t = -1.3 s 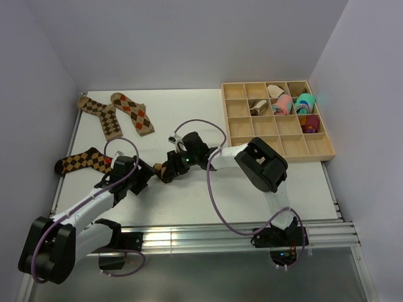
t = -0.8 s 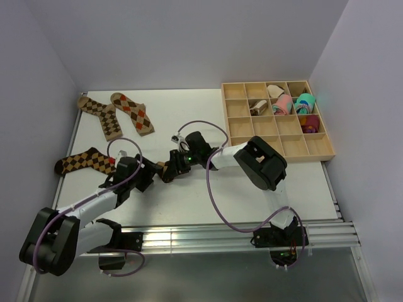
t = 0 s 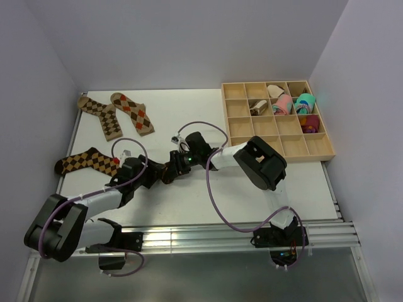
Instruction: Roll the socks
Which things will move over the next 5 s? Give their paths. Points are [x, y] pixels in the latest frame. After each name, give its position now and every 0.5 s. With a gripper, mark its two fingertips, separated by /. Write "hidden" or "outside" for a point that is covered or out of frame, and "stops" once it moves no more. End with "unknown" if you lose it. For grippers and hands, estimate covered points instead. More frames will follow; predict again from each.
robot's left gripper: [158, 176]/[164, 166] [163, 173]/[167, 168] [162, 172]/[167, 167] [163, 171]/[167, 167] [163, 171]/[168, 167] [163, 171]/[168, 167] [158, 174]/[169, 164] [154, 176]/[163, 165] [154, 170]/[163, 158] [150, 175]/[159, 163] [154, 170]/[162, 160]
robot's right gripper: [165, 179]/[168, 178] [171, 180]/[177, 178] [172, 180]/[181, 172] [167, 188]/[177, 175] [163, 185]/[173, 172] [170, 176]/[170, 176] stops

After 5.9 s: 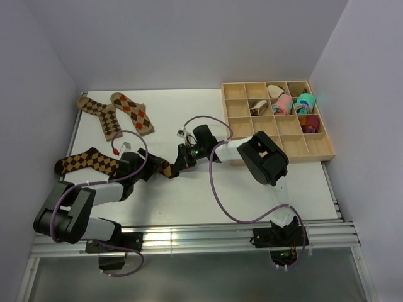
rolled dark brown argyle sock: [167, 169] [168, 169] [169, 169] [169, 170] [172, 170] [179, 169] [185, 168] [206, 144] [255, 124] [284, 129] [285, 126]
robot's left gripper: [156, 168]/[163, 159] [161, 163]/[163, 161] [162, 164]/[164, 162] [162, 164]/[164, 162] [162, 164]/[165, 162] [162, 163]/[164, 161] [147, 165]/[159, 152] [108, 136]/[124, 121] [75, 145]/[95, 131] [74, 151]/[94, 136] [76, 150]/[96, 135]
robot's right gripper: [173, 172]/[173, 172] [174, 171]/[175, 171] [180, 171]/[192, 163] [166, 176]/[177, 162] [165, 177]/[174, 164] [167, 171]/[170, 168] [181, 172]/[185, 168] [203, 147]/[209, 145] [254, 119]/[259, 120] [284, 126]/[288, 128] [284, 126]/[288, 129]

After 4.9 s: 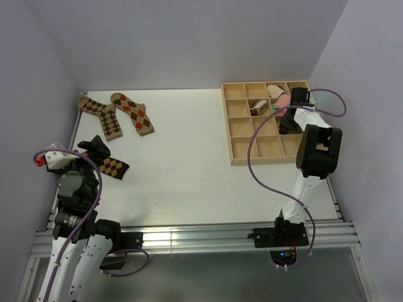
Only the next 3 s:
robot's left gripper: [76, 150]/[96, 135] [77, 149]/[97, 135] [77, 149]/[98, 135] [77, 149]/[97, 135] [75, 152]/[94, 137] [74, 157]/[93, 141] [68, 164]/[86, 148]
robot's right gripper: [284, 126]/[288, 129] [284, 127]/[288, 130] [280, 127]/[289, 133] [279, 120]/[293, 132] [287, 105]/[304, 118] [303, 109]/[323, 122] [304, 141]/[327, 151]

